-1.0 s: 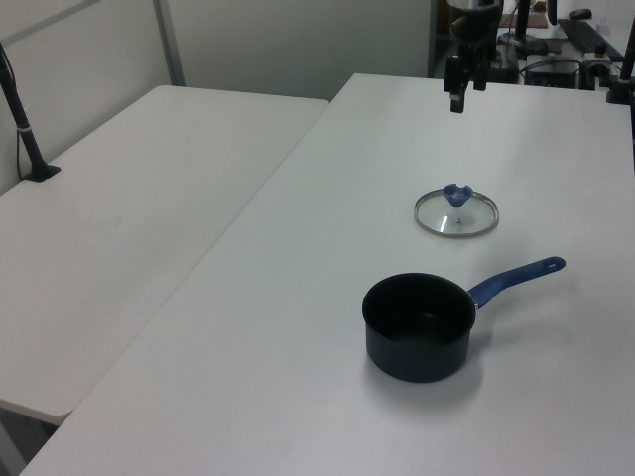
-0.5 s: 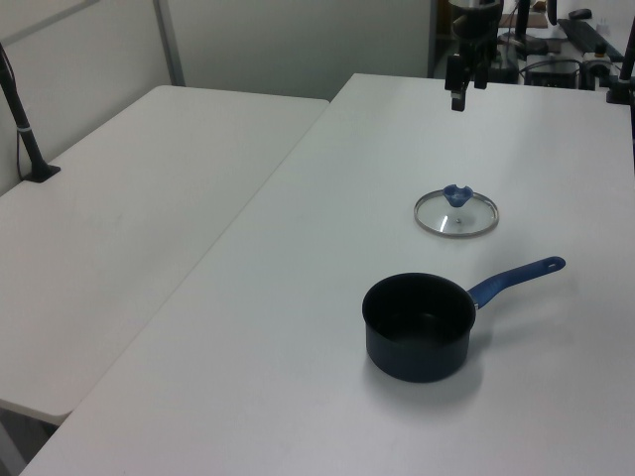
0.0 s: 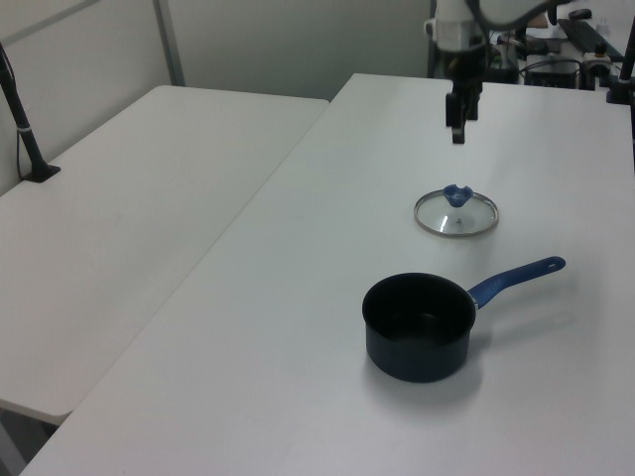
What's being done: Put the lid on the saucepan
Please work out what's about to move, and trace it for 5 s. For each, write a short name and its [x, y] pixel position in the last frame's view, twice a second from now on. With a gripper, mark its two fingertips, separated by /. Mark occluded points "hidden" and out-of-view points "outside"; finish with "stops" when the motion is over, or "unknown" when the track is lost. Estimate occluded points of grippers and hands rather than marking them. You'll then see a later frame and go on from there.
glass lid with blue knob: [456, 211] [456, 211] [456, 211] [456, 211] [441, 204] [415, 208] [426, 272] [428, 295] [421, 303] [418, 308] [418, 308]
gripper: [473, 120]/[460, 142] [461, 168]/[454, 191] [470, 180]/[463, 202] [464, 190]/[457, 209] [448, 189]/[443, 202] [421, 189]/[416, 204] [430, 246]/[428, 267] [433, 269]/[431, 292] [426, 277]/[424, 300] [420, 258]/[413, 293] [440, 152]/[424, 178]

